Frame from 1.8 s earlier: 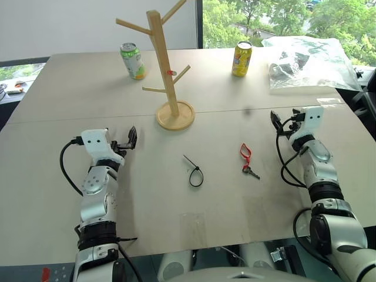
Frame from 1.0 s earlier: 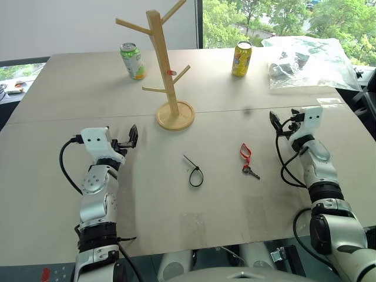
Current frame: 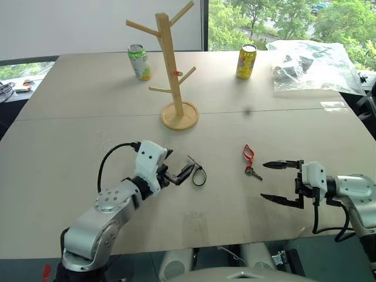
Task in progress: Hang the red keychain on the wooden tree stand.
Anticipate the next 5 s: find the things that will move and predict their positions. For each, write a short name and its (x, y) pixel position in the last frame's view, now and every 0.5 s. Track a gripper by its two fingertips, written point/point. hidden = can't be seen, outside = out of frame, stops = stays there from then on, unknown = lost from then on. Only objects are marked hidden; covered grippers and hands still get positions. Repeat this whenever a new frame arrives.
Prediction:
black zip tie loop: (198, 172) (198, 172) (198, 172) (196, 170) (195, 169) (194, 167) (196, 163) (196, 163) (196, 163) (196, 163) (190, 162)
left gripper: (173, 150)/(194, 164) (176, 169)/(196, 186) (177, 162)/(199, 174) (181, 164)/(196, 172) (185, 167)/(193, 171) (182, 159)/(185, 160) (139, 131)/(142, 131) (145, 137)/(162, 143) (171, 155)/(194, 166) (177, 157)/(197, 169) (178, 157)/(196, 169)
right gripper: (260, 194)/(262, 164) (256, 192)/(260, 162) (256, 189)/(261, 161) (256, 188)/(262, 161) (257, 188)/(263, 160) (256, 186)/(263, 159) (252, 177)/(262, 152) (251, 172)/(262, 148) stops

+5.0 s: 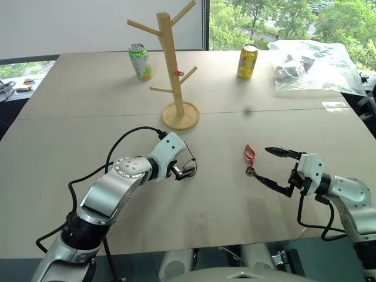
black zip tie loop: (190, 162) (187, 161) (174, 145) (105, 132) (45, 136) (46, 141) (46, 146) (41, 150) stops
red keychain with key: (251, 162) (251, 162) (251, 162) (251, 162) (251, 162) (250, 162) (249, 162) (247, 162) (247, 162) (245, 162) (241, 160)
left gripper: (178, 157)/(196, 169) (184, 158)/(192, 163) (173, 142)/(175, 143) (101, 127)/(104, 128) (51, 132)/(56, 132) (101, 139)/(111, 148) (150, 146)/(166, 165) (180, 175)/(192, 205) (182, 176)/(193, 206) (182, 175)/(194, 204) (183, 177)/(197, 206)
right gripper: (252, 172)/(264, 148) (252, 172)/(265, 148) (252, 172)/(266, 148) (251, 170)/(265, 145) (251, 166)/(265, 142) (246, 156)/(264, 136) (242, 145)/(263, 130) (239, 155)/(259, 143) (236, 167)/(256, 154) (240, 163)/(247, 157) (239, 161)/(241, 159)

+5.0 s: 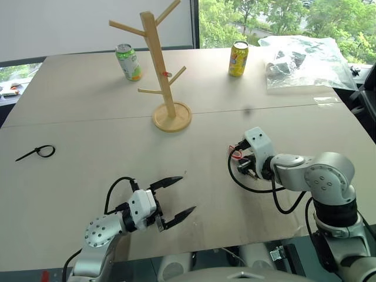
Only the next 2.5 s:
red keychain with key: (241, 160) (214, 81) (182, 72) (174, 75) (177, 79) (179, 82)
left gripper: (183, 177)/(197, 206) (170, 102)/(198, 118) (161, 88)/(190, 97) (149, 89)/(178, 98) (147, 86)/(178, 95) (147, 84)/(178, 93)
right gripper: (239, 161)/(241, 159) (214, 88)/(216, 84) (184, 77)/(186, 73) (177, 79)/(179, 75) (179, 82)/(182, 78) (180, 86)/(182, 82)

